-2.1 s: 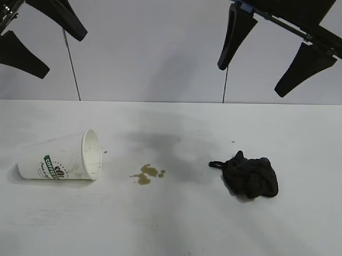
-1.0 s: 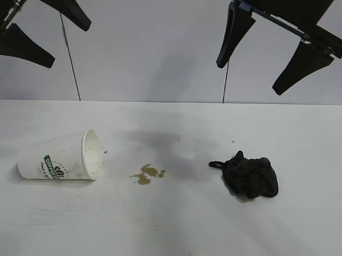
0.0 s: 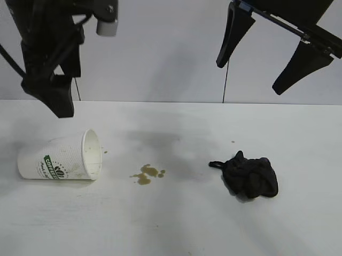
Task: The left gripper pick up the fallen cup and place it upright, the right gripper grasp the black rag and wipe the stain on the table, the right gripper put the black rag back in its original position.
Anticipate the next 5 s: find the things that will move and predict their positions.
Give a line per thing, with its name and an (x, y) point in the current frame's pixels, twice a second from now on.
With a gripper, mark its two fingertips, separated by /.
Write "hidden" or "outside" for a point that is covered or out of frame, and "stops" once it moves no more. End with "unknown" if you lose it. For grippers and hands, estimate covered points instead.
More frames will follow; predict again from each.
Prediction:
white paper coffee cup: (62, 157) (62, 157) (61, 157) (67, 155) (76, 122) (84, 46) (73, 70) (78, 118) (79, 131) (78, 135) (74, 137)
robot's left gripper: (73, 89)/(64, 115) (83, 139)/(72, 164) (87, 148)/(74, 173) (91, 151)/(82, 174) (116, 122)/(117, 142) (90, 29)/(91, 30) (77, 53)/(81, 64) (83, 102)/(89, 116) (86, 119)/(91, 132) (85, 120)/(92, 135) (66, 126)/(70, 145)

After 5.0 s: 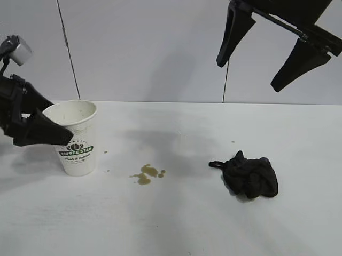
black rag: (248, 175) (248, 175) (248, 175) (248, 175) (248, 175) (248, 175) (248, 175) (248, 175) (218, 161) (176, 147) (139, 170)
robot's left gripper: (66, 126)/(70, 145) (8, 148)/(23, 163) outside stops
robot's right gripper: (231, 71)/(265, 86) (230, 70)/(264, 84) (230, 70)/(264, 84) (230, 70)/(264, 84) (231, 71)/(264, 85) (242, 84)/(274, 92) (234, 153)/(263, 147) (240, 175)/(259, 170) (248, 170)/(251, 169) (171, 129)/(174, 129) (133, 156)/(137, 155)

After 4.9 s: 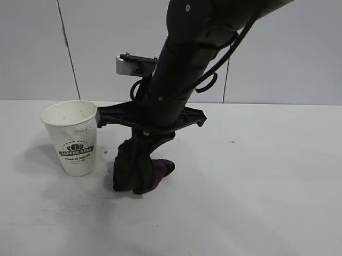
black rag: (139, 169) (141, 173) (217, 165) (158, 163) (127, 175) (178, 158) (199, 159) (180, 158) (258, 158) (229, 175) (179, 167)
robot's right gripper: (136, 153)/(140, 152) (133, 165)/(136, 164) (215, 161)/(218, 160) (150, 149)/(153, 149) (115, 173)/(119, 172) (176, 157)/(179, 156) (191, 158)/(194, 157) (176, 148)/(179, 148) (262, 151)/(265, 150) (223, 167)/(226, 167) (173, 149)/(176, 149)

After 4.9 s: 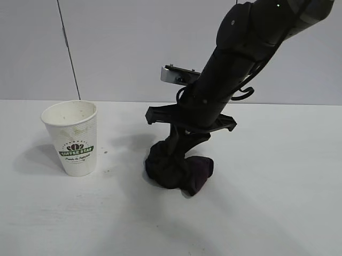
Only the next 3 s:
robot's right gripper: (172, 154)/(175, 154) (175, 154)/(182, 154) (192, 123)/(218, 123) outside outside stops

